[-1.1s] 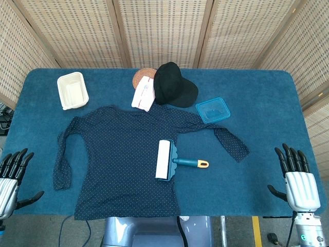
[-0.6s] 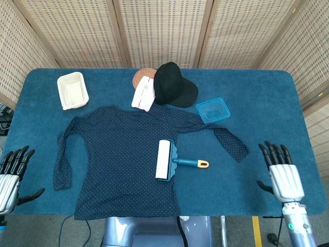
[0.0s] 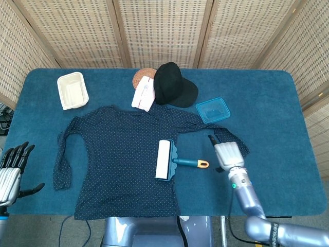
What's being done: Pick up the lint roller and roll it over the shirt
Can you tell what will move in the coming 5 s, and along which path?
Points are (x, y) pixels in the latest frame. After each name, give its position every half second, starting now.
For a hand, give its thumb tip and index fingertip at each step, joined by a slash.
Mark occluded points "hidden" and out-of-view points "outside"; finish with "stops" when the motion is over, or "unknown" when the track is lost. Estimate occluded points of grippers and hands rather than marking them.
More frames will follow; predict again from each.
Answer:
teal lint roller: (174, 161) (174, 161) (174, 161) (174, 161) (171, 155) (163, 145) (162, 143) (154, 147) (142, 151) (173, 136) (165, 141)
left robot hand: (44, 184)/(34, 146) (45, 183)/(36, 145) (46, 183)/(38, 145) (46, 183)/(37, 145) (45, 181)/(36, 143) (44, 180)/(34, 141) (45, 179)/(35, 140) (46, 178)/(36, 140) (45, 179)/(36, 140) (48, 179)/(40, 141) (48, 179)/(41, 141)
right robot hand: (216, 169)/(209, 135) (197, 168)/(192, 147) (192, 166)/(188, 152) (189, 165)/(185, 155) (186, 158)/(181, 149) (178, 146)/(172, 139) (178, 146)/(175, 136) (169, 150)/(167, 140) (157, 154)/(155, 144) (187, 139)/(185, 130) (180, 144)/(177, 134)

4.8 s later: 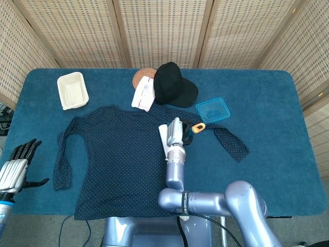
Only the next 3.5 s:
teal lint roller: (174, 137) (147, 149) (138, 156) (159, 144) (172, 143) (178, 144) stops
right robot hand: (189, 140)/(186, 130) (163, 151)/(159, 142) (154, 157)/(149, 148) (174, 146)/(169, 137) (186, 144)/(179, 133) (198, 140)/(189, 118) (228, 151)/(222, 117) (254, 168)/(251, 133)

